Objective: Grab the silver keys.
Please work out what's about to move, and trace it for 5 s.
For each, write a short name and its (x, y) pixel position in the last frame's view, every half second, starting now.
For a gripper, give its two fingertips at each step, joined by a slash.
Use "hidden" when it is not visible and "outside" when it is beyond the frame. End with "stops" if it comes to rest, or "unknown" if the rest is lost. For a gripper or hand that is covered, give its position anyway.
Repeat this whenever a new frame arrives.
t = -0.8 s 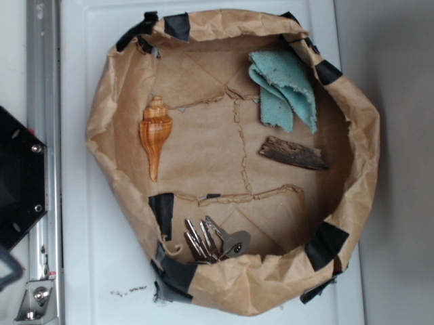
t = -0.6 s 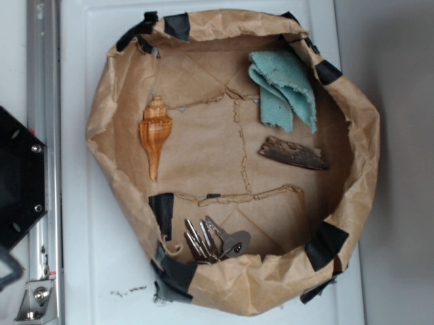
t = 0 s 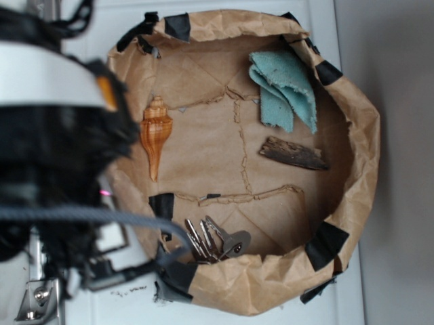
robot's right gripper: (83, 158)/(98, 258) (170, 169)/(199, 254) (183, 184)/(219, 258) (207, 172)/(243, 233) (179, 183)/(209, 241) (178, 185)/(207, 244) (177, 185)/(207, 244) (185, 182)/(223, 248) (194, 175)/(229, 241) (201, 194)/(231, 255) (202, 212)/(229, 273)

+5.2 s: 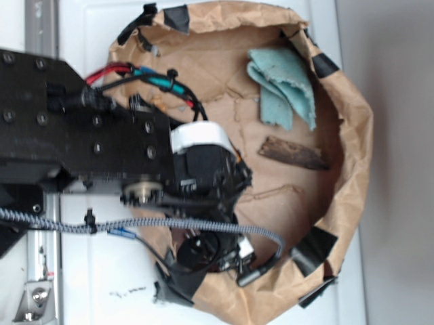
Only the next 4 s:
teal cloth: (282, 86) (274, 83) (269, 83) (269, 83) (270, 84) (270, 84) (273, 85) (277, 87) (277, 87)
robot's right gripper: (203, 218)/(231, 278) (195, 245)/(222, 306) (201, 250)/(228, 310) (206, 255)/(235, 312) (201, 278)/outside (207, 295)/(217, 316) (228, 252)/(237, 267) (241, 168)/(254, 184) (226, 173)/(239, 190)

